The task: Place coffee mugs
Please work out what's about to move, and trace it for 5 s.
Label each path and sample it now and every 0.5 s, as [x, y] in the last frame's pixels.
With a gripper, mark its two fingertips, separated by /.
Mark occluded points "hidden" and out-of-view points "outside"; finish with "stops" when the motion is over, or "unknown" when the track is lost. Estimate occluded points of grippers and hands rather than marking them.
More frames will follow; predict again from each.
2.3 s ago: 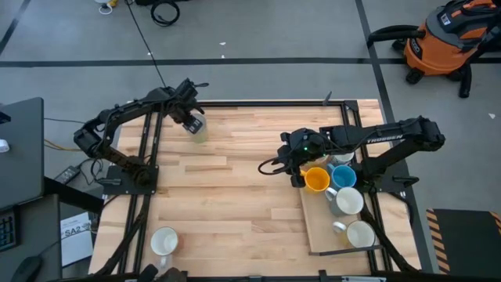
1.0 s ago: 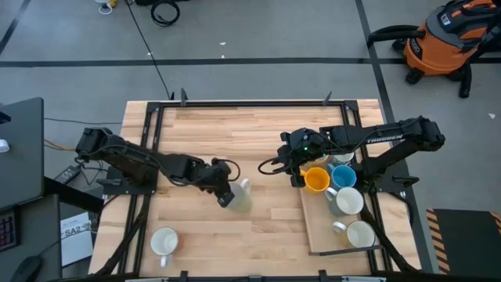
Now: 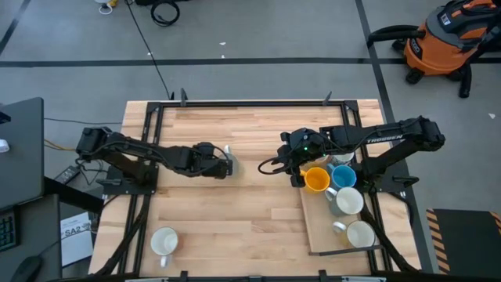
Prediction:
pale green mug: [229, 164] [230, 166] [232, 167] [235, 169] [243, 172] [249, 174] [249, 174] [249, 174] [249, 174] [250, 175] [252, 177]
robot's left gripper: [219, 165]/[221, 165] [220, 166]/[221, 167] [220, 166]/[225, 166] [222, 166]/[228, 166] [232, 175]/[238, 176] [241, 173]/[245, 176] [232, 150]/[235, 155] [224, 142]/[228, 146] stops
robot's right gripper: [273, 171]/[272, 165] [273, 171]/[271, 165] [273, 171]/[272, 165] [273, 171]/[272, 165] [272, 171]/[271, 165] [265, 164]/[265, 159] [258, 148]/[261, 139] [247, 156]/[249, 148] [245, 163]/[246, 155] [248, 166]/[249, 159] [249, 163]/[249, 162]

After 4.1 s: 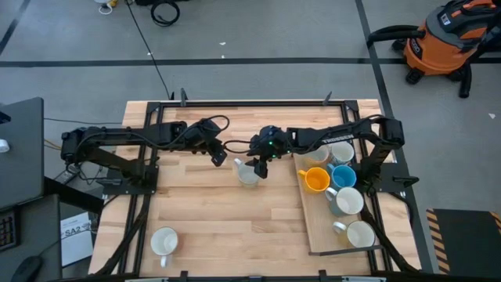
pale green mug: [249, 174] [251, 176] [253, 178] [254, 179] [283, 193] [307, 204] [313, 205] [317, 207] [319, 208] stops
robot's right gripper: [245, 164]/[247, 156] [248, 166]/[249, 160] [249, 163]/[249, 162] [254, 165]/[254, 164] [278, 172]/[278, 171] [307, 189]/[307, 188] [316, 190]/[316, 190] [318, 194]/[318, 193] stops

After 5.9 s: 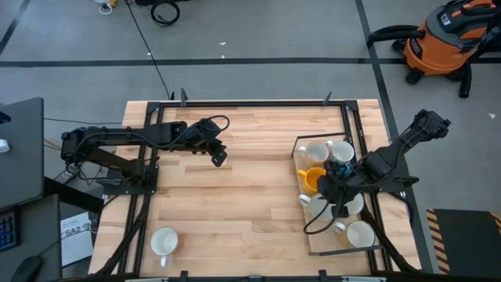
red and white mug: [167, 243] [167, 243] [167, 243] [167, 243] [167, 243] [167, 243] [167, 243] [173, 238] [196, 221] [229, 199] [253, 188]
robot's left gripper: [222, 143]/[226, 147] [224, 152]/[228, 157] [199, 204]/[201, 209] [167, 222]/[172, 226] [142, 237]/[149, 240] [147, 236]/[154, 238] [151, 235]/[158, 238] [162, 232]/[163, 233] [199, 203]/[200, 204] [237, 163]/[237, 165] [258, 176]/[257, 177]
robot's right gripper: [319, 198]/[318, 192] [301, 185]/[300, 179] [287, 168]/[286, 162] [284, 173]/[283, 167] [281, 176]/[280, 170] [281, 176]/[280, 170] [281, 176]/[280, 170] [281, 176]/[280, 170] [281, 176]/[280, 170] [280, 173]/[279, 167] [280, 168]/[279, 162]

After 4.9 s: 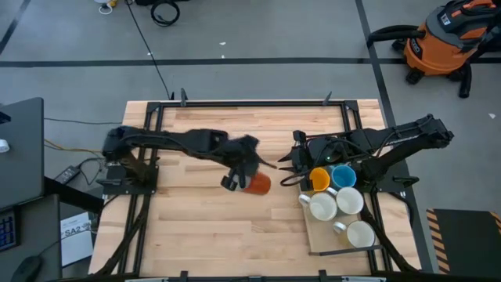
red and white mug: [253, 183] [254, 204] [254, 204] [259, 205] [261, 205] [264, 206] stops
robot's left gripper: [254, 168]/[253, 170] [261, 193]/[259, 194] [262, 196]/[260, 197] [267, 196]/[265, 198] [270, 196]/[267, 199] [282, 195]/[276, 201] [278, 188]/[273, 196] [240, 174]/[237, 183] [223, 175]/[223, 184] [225, 176]/[226, 185] [227, 176]/[228, 185]
robot's right gripper: [279, 168]/[279, 162] [288, 168]/[287, 163] [289, 167]/[289, 162] [289, 168]/[288, 163] [289, 168]/[288, 163] [289, 168]/[288, 163] [289, 168]/[288, 163] [278, 168]/[278, 162] [265, 180]/[264, 175] [255, 196]/[254, 191] [257, 196]/[256, 191]

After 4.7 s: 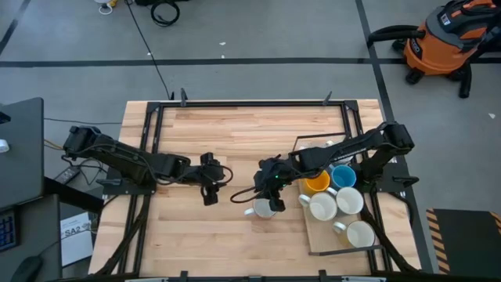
red and white mug: [265, 206] [265, 206] [266, 210] [267, 213] [276, 225] [291, 228] [306, 232] [319, 236] [327, 236] stops
robot's right gripper: [257, 198]/[255, 194] [259, 197]/[258, 192] [259, 195]/[259, 195] [263, 200]/[263, 199] [273, 210]/[273, 210] [295, 213]/[295, 213] [313, 218]/[314, 217] [325, 222]/[325, 221] [332, 224]/[332, 223] stops

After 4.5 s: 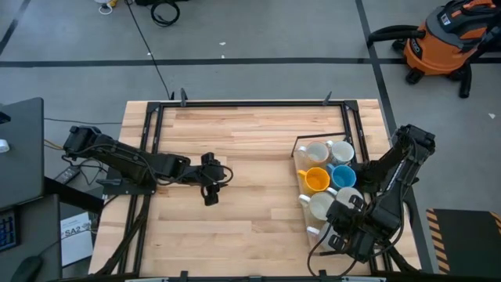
robot's right gripper: [334, 225]/[335, 223] [334, 226]/[336, 222] [336, 228]/[338, 222] [341, 219]/[343, 214] [320, 160]/[321, 154] [313, 148]/[311, 141] [312, 153]/[311, 146] [325, 151]/[324, 144] [331, 151]/[330, 145] [330, 153]/[329, 147] [321, 156]/[320, 150]

